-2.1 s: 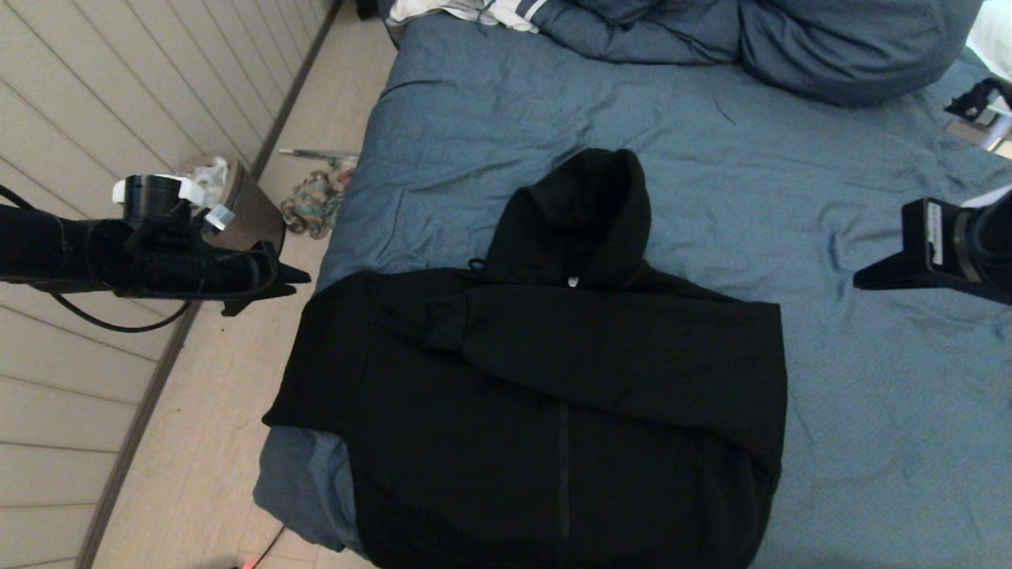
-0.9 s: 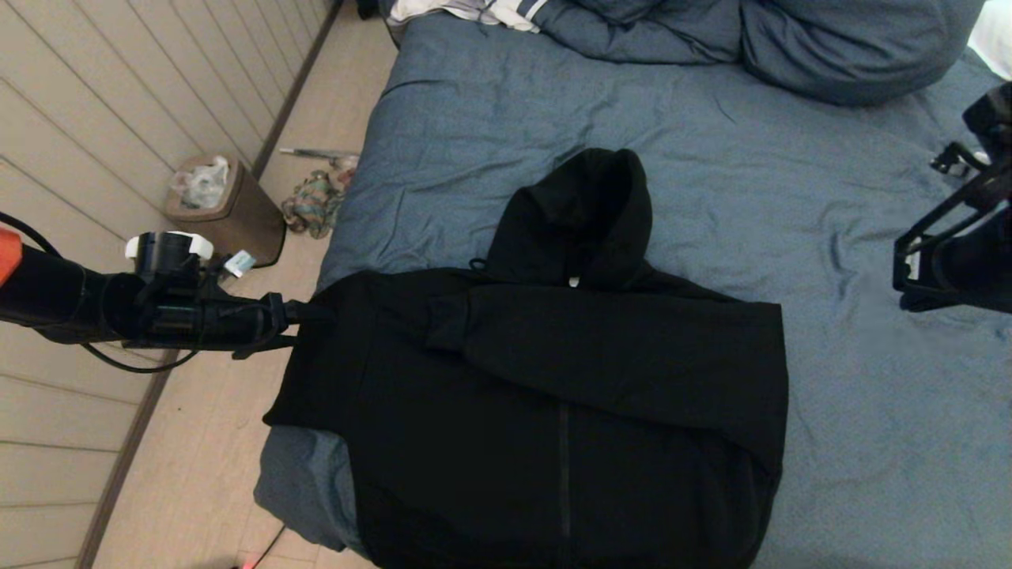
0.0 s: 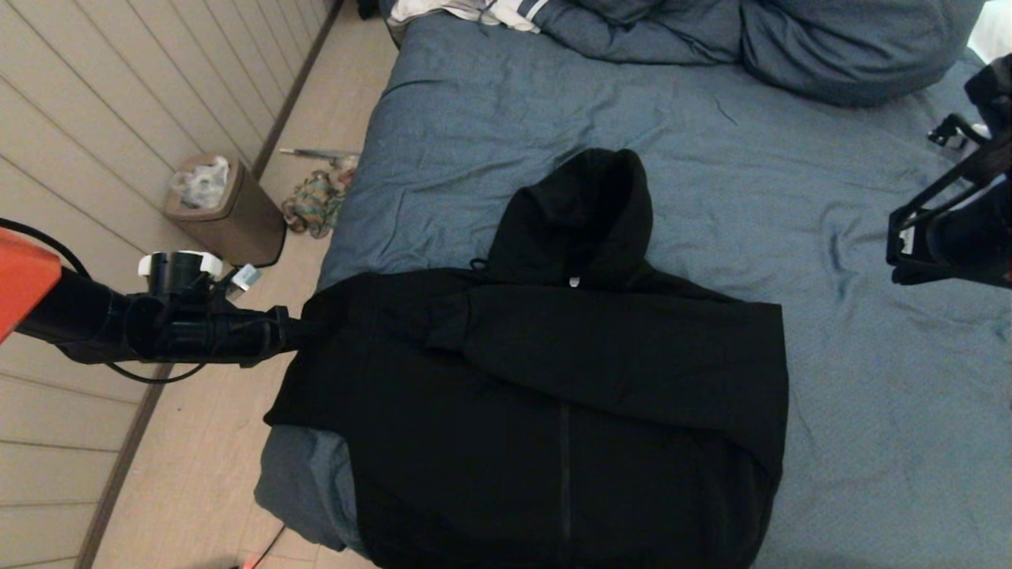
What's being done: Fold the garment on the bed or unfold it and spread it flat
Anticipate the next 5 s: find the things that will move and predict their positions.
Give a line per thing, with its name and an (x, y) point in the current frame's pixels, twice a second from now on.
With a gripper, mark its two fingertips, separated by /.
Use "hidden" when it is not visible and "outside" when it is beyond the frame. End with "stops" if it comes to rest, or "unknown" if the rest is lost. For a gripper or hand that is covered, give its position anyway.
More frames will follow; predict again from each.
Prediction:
robot's left gripper: (319, 344)/(338, 332) (316, 316)/(317, 315) (347, 291)/(348, 291) (416, 351)/(417, 351) (456, 373)/(457, 373) (447, 328)/(480, 335) (431, 315)/(489, 323) (413, 282)/(484, 288) (312, 239)/(398, 230) (208, 304)/(282, 281) (239, 317)/(283, 300)
robot's right gripper: (903, 277)/(907, 278) (902, 263)/(906, 263) (856, 247)/(859, 248) (800, 244)/(803, 244) (779, 231)/(782, 232) (800, 212)/(802, 213) (797, 214)/(799, 214) (793, 218)/(795, 218) (789, 218)/(791, 219) (821, 223)/(823, 224) (943, 242)/(946, 243)

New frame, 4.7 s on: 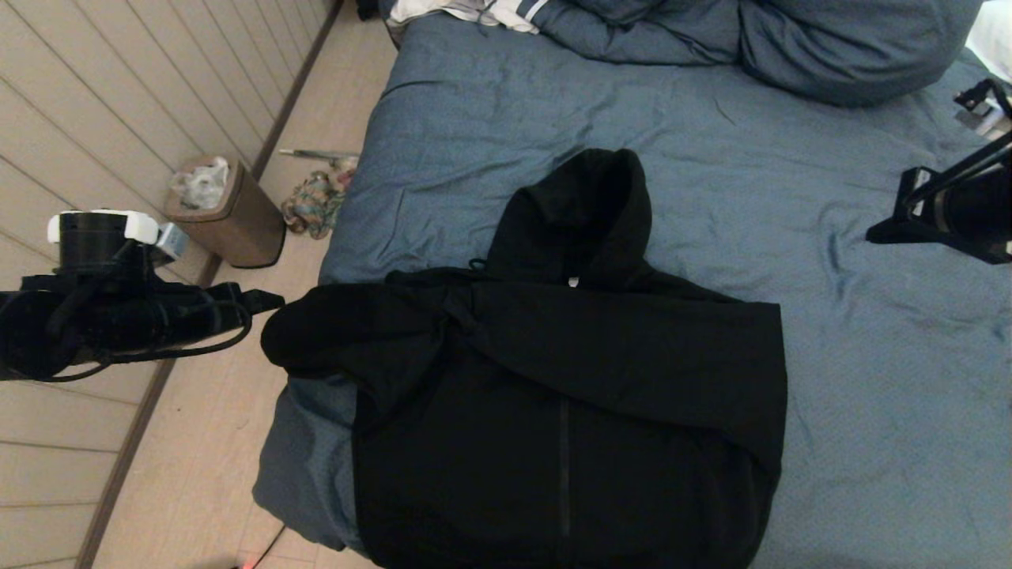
robot's left gripper: (219, 323)/(286, 300) (237, 307)/(264, 295) (232, 344)/(233, 343) (235, 380)/(268, 361) (246, 376)/(294, 349) (270, 376)/(320, 347) (320, 352)/(322, 350) (327, 337)/(328, 336) (293, 278)/(294, 277) (346, 251)/(347, 251) (488, 269)/(490, 269)
robot's right gripper: (878, 236)/(880, 237) (964, 232)/(967, 232) (973, 233)/(976, 234) (967, 223)/(970, 224) (959, 210)/(963, 211) (943, 211)/(947, 211) (940, 210)/(943, 211) (943, 208)/(947, 209) (942, 209)/(946, 209) (948, 202)/(951, 203) (931, 183)/(935, 184)

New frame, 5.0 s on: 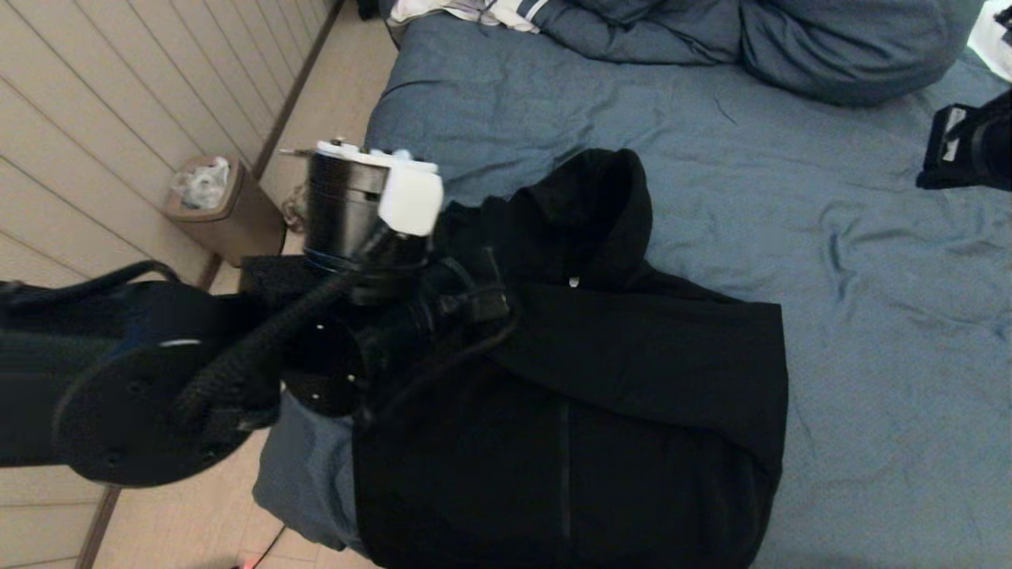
robot's left gripper: (488, 269)/(490, 269) (618, 357)/(620, 357) (725, 408)/(728, 409) (687, 409)/(689, 410) (663, 401)/(701, 410) (643, 378)/(745, 399) (446, 340)/(528, 340) (447, 349)/(519, 345) (464, 318)/(492, 316) (473, 332)/(475, 332) (438, 324)/(439, 324)
robot's right gripper: (931, 183)/(935, 184) (896, 208)/(899, 209) (898, 220)/(901, 221) (890, 234)/(893, 235) (889, 237)/(892, 238) (881, 237)/(884, 238) (798, 231)/(800, 232) (632, 244)/(634, 245) (607, 275)/(609, 275) (605, 323)/(607, 324) (620, 419)/(623, 419)

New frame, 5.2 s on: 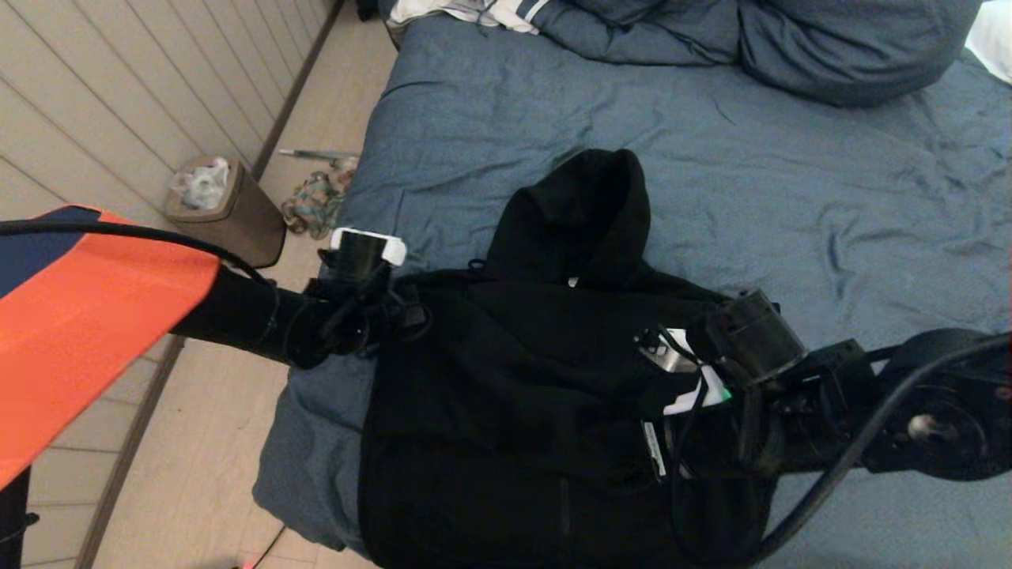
robot's left gripper: (403, 307)/(405, 306) (338, 267)/(339, 266) (325, 274)/(327, 273) (332, 314)/(333, 313) (339, 327)/(340, 327) (346, 335)/(347, 334) (348, 336)/(350, 335) stops
robot's right gripper: (629, 453)/(631, 452) (673, 508)/(675, 507) (709, 490)/(712, 490) (670, 493)/(715, 483) (627, 495)/(681, 483) (656, 481)/(658, 480) (682, 404)/(685, 404) (706, 426)/(708, 426) (655, 477)/(701, 468) (644, 483)/(687, 474) (657, 462)/(660, 462)

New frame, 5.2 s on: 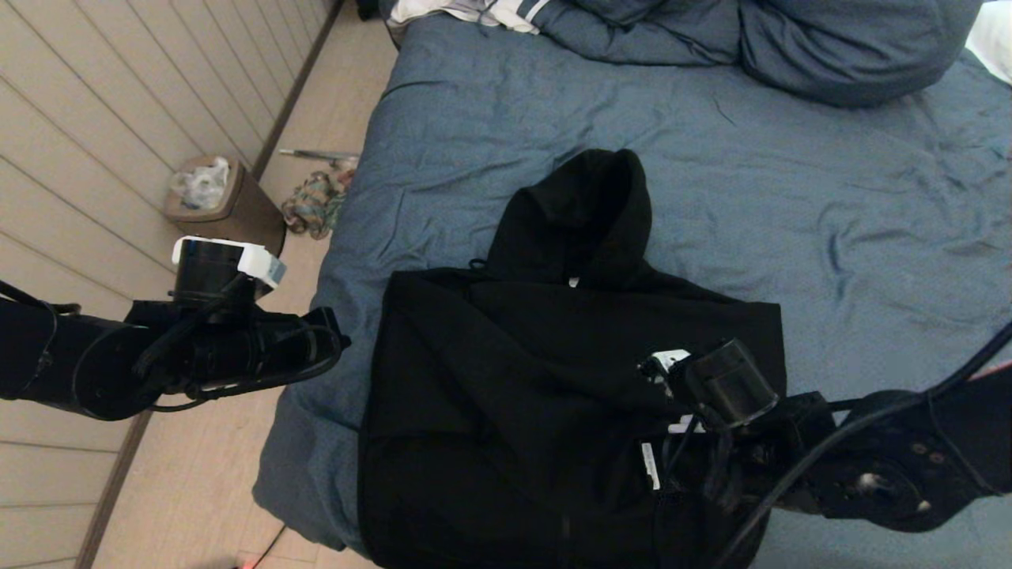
robot's left gripper: (354, 342)/(355, 341) (356, 344)/(357, 343) (358, 338)/(359, 337) (359, 339)/(360, 339) (359, 340)/(360, 340) (360, 341)/(361, 341) (344, 319)/(345, 319) (347, 338)/(348, 337) (348, 362)/(349, 361) stops
robot's right gripper: (652, 452)/(655, 452) (662, 367)/(665, 367) (680, 315)/(682, 315) (716, 313)/(719, 313) (710, 368)/(722, 368) (704, 370)/(755, 378) (715, 328)/(762, 360) (740, 345)/(783, 388) (741, 351)/(786, 395) (739, 352)/(784, 397) (728, 347)/(770, 391)

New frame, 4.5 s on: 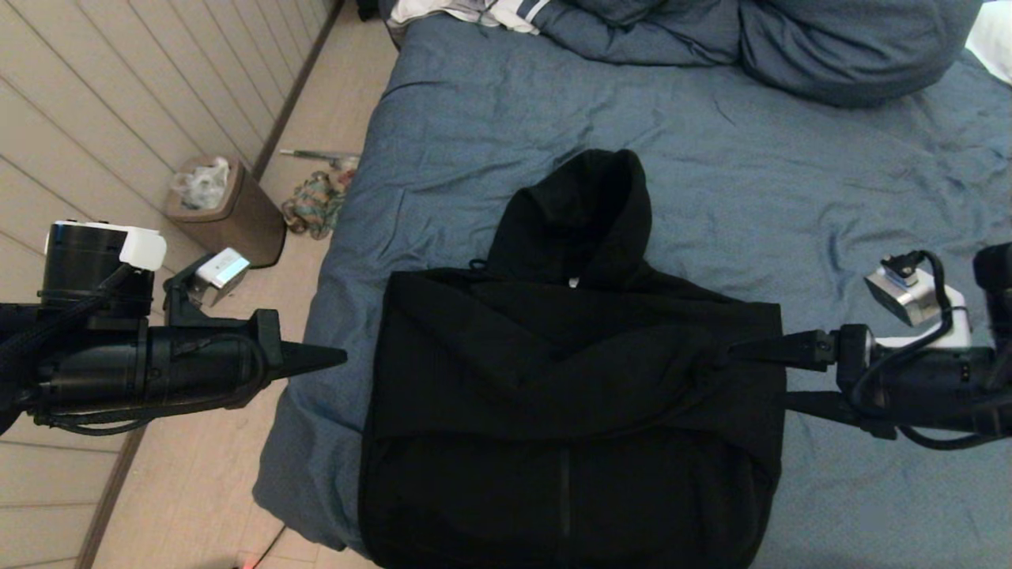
robot's left gripper: (349, 357)/(350, 356) (348, 356)/(349, 356) (341, 350)/(342, 349) (340, 346)/(341, 345) (339, 350)/(340, 350) (342, 354)/(343, 354) (348, 362)/(349, 361) (353, 366)/(354, 366) (360, 373)/(361, 372) stops
robot's right gripper: (738, 351)/(783, 396) (728, 348)/(770, 391) (728, 309)/(769, 351) (696, 175)/(744, 215) (636, 180)/(674, 194) (626, 179)/(628, 179) (628, 177)/(630, 177) (648, 134)/(650, 135) (629, 123)/(653, 128) (590, 137)/(639, 146) (588, 159)/(625, 164)

